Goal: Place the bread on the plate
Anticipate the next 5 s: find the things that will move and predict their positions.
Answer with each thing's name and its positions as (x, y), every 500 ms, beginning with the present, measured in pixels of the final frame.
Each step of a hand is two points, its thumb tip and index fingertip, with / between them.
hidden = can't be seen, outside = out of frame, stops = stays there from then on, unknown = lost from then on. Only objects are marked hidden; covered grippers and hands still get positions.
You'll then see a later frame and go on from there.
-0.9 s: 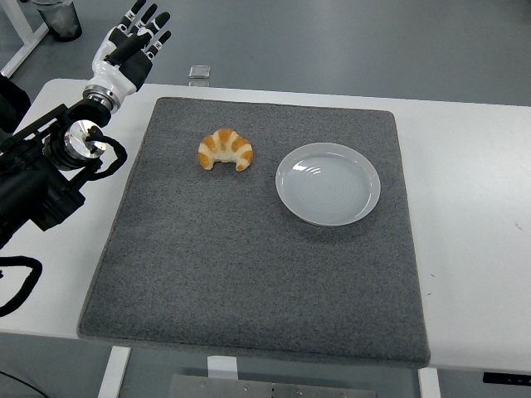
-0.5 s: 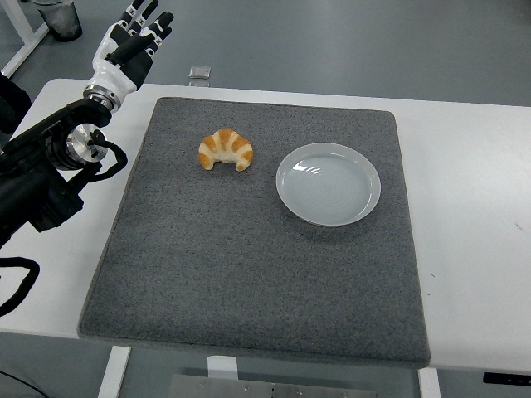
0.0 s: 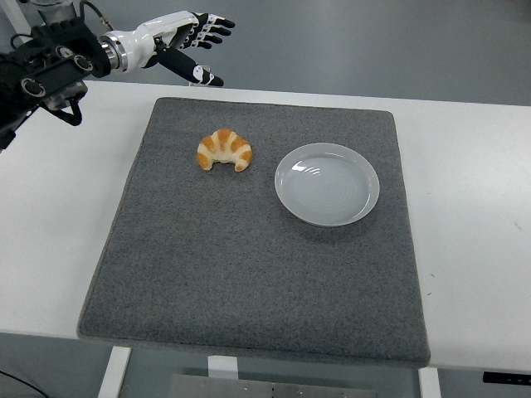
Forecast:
croissant: (226, 149) (226, 149) (226, 149) (226, 149) (231, 141) (238, 112) (267, 51) (334, 63) (318, 109) (316, 147) (307, 170)
left robot hand: (222, 84)/(235, 25) (195, 132)/(233, 85) (219, 168)/(253, 126) (227, 167)/(254, 135) (243, 156)/(260, 142) (251, 127)/(268, 115) (280, 69)/(301, 56) (345, 82)/(373, 72) (327, 127)/(352, 121) (324, 163)/(349, 157) (315, 186)/(338, 181)

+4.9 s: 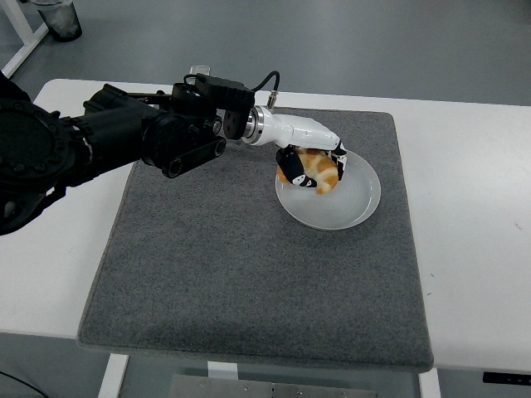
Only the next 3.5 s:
croissant: (309, 168) (300, 180) (297, 185) (297, 183) stops
left robot hand: (316, 184)/(340, 179) (307, 195)/(330, 189) (304, 200)/(327, 194) (301, 202)/(341, 179) (329, 148)/(370, 91) (315, 57)/(314, 16) (235, 40)/(233, 18) (168, 48)/(181, 26)

